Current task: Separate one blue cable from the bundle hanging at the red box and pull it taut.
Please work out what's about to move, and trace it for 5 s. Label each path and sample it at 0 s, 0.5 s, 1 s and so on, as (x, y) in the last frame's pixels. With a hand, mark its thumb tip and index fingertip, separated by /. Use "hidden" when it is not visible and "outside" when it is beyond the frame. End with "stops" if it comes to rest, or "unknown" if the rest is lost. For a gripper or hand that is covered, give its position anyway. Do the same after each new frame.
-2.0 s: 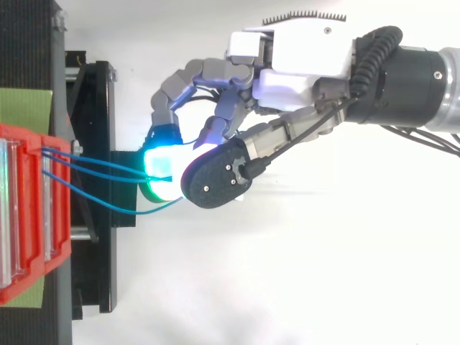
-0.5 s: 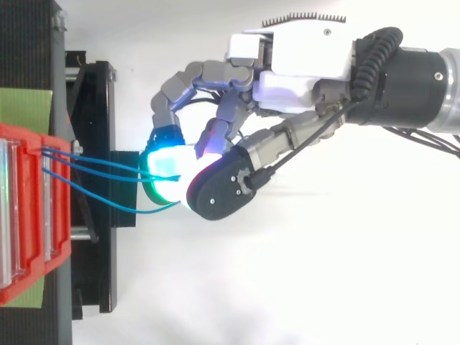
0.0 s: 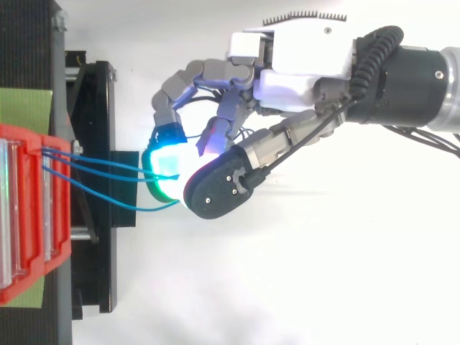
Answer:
blue cable: (164, 178) (165, 170) (165, 162) (165, 166) (165, 170) (165, 173) (165, 176) stops
blue cable: (155, 174) (157, 166) (158, 158) (158, 162) (158, 166) (158, 168) stops
five-fingered robot hand: (187, 205)/(171, 198) (190, 202)/(173, 194) (194, 199)/(175, 189) (190, 193)/(175, 189) (189, 192)/(176, 189) (198, 210)/(179, 192) (201, 211)/(182, 193) (195, 203)/(183, 193) (196, 202)/(185, 192) (203, 205)/(186, 189) (211, 208)/(188, 187)

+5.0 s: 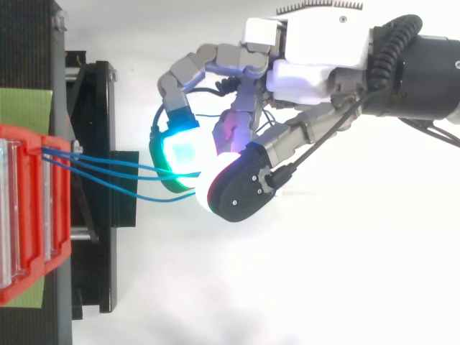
blue cable: (167, 178) (167, 170) (167, 171) (167, 169) (168, 166) (168, 162) (168, 153) (168, 152) (168, 154) (168, 156) (168, 161)
blue cable: (160, 170) (160, 170) (160, 170) (160, 167) (160, 162) (161, 157) (161, 150) (161, 148) (161, 151) (161, 153) (161, 156)
five-fingered robot hand: (211, 208)/(188, 187) (189, 186)/(175, 189) (186, 181)/(176, 186) (187, 181)/(178, 187) (191, 186)/(179, 190) (194, 190)/(181, 192) (206, 199)/(182, 185) (198, 191)/(189, 184) (200, 194)/(187, 187) (184, 170)/(186, 187) (194, 185)/(186, 188)

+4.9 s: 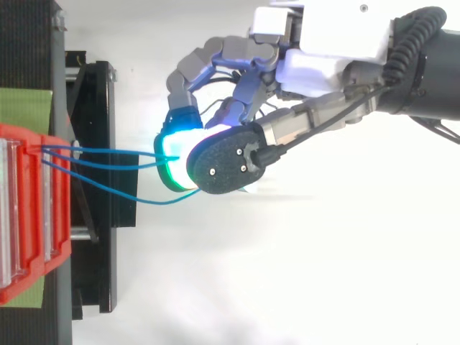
blue cable: (168, 161) (168, 162) (168, 162) (168, 167) (167, 176) (167, 178) (167, 170) (167, 170) (167, 170) (167, 171) (164, 175)
blue cable: (161, 156) (161, 157) (161, 157) (161, 159) (160, 167) (160, 169) (160, 163) (160, 164) (160, 165) (160, 165) (157, 167)
blue cable: (161, 203) (161, 206) (161, 206) (161, 205) (161, 208) (161, 210) (161, 209) (161, 211) (161, 215) (161, 215) (158, 211)
five-fingered robot hand: (189, 175)/(185, 187) (214, 225)/(190, 192) (197, 182)/(189, 192) (195, 180)/(193, 191) (198, 195)/(193, 195) (198, 198)/(191, 198) (194, 179)/(190, 197) (195, 188)/(189, 198) (198, 203)/(190, 203) (186, 196)/(188, 203) (190, 210)/(185, 202)

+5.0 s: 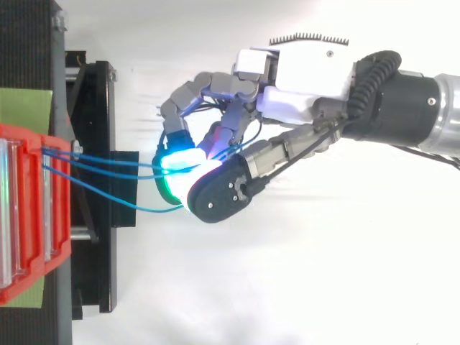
blue cable: (164, 175) (164, 172) (161, 183) (161, 188) (161, 190) (162, 190) (162, 190) (162, 186) (162, 185) (162, 186) (162, 190)
blue cable: (157, 167) (157, 165) (154, 196) (155, 206) (155, 204) (156, 188) (157, 182) (157, 178) (157, 175) (157, 177) (157, 194)
five-fingered robot hand: (190, 210)/(185, 202) (177, 158)/(184, 198) (183, 193)/(178, 201) (188, 203)/(180, 204) (193, 208)/(186, 206) (197, 216)/(184, 206) (199, 220)/(182, 206) (195, 211)/(180, 204) (199, 221)/(185, 203) (188, 198)/(192, 203) (193, 212)/(186, 205)

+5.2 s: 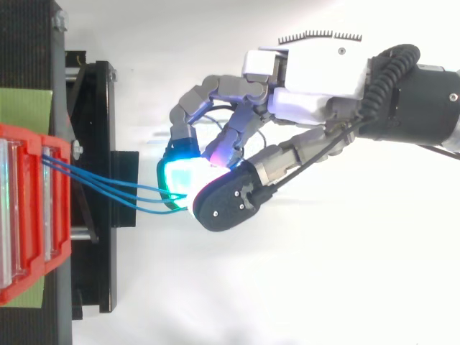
blue cable: (162, 191) (162, 193) (162, 193) (162, 193) (162, 193) (162, 186) (162, 180) (161, 176) (161, 176) (161, 168) (161, 169)
blue cable: (157, 201) (157, 186) (157, 187) (157, 190) (157, 197) (157, 180) (157, 172) (152, 168) (151, 167) (151, 170) (152, 173)
blue cable: (158, 212) (158, 213) (158, 213) (158, 212) (158, 211) (158, 206) (158, 201) (154, 199) (154, 197) (154, 206) (149, 221)
five-fingered robot hand: (195, 218)/(183, 206) (204, 230)/(182, 206) (196, 216)/(176, 204) (200, 219)/(176, 202) (210, 233)/(179, 200) (217, 233)/(174, 196) (218, 217)/(178, 188) (211, 198)/(177, 182) (206, 201)/(180, 182) (203, 194)/(182, 177) (203, 194)/(181, 176)

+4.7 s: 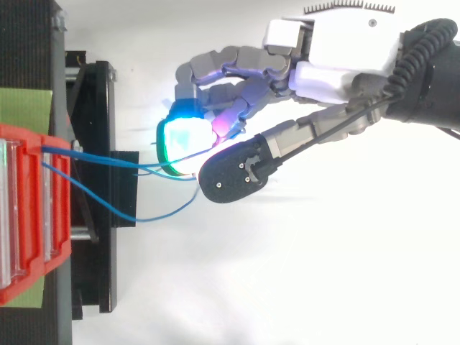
blue cable: (161, 165) (161, 172) (162, 173) (163, 174) (164, 174) (164, 172) (164, 172) (165, 172) (166, 172) (167, 173) (171, 178)
blue cable: (149, 219) (148, 222) (142, 229) stops
five-fingered robot hand: (200, 189)/(182, 172) (206, 197)/(181, 178) (202, 191)/(187, 180) (202, 194)/(188, 183) (201, 194)/(188, 185) (199, 192)/(188, 185) (199, 193)/(190, 186) (200, 191)/(193, 186) (201, 193)/(198, 186) (202, 197)/(200, 187) (211, 202)/(204, 190)

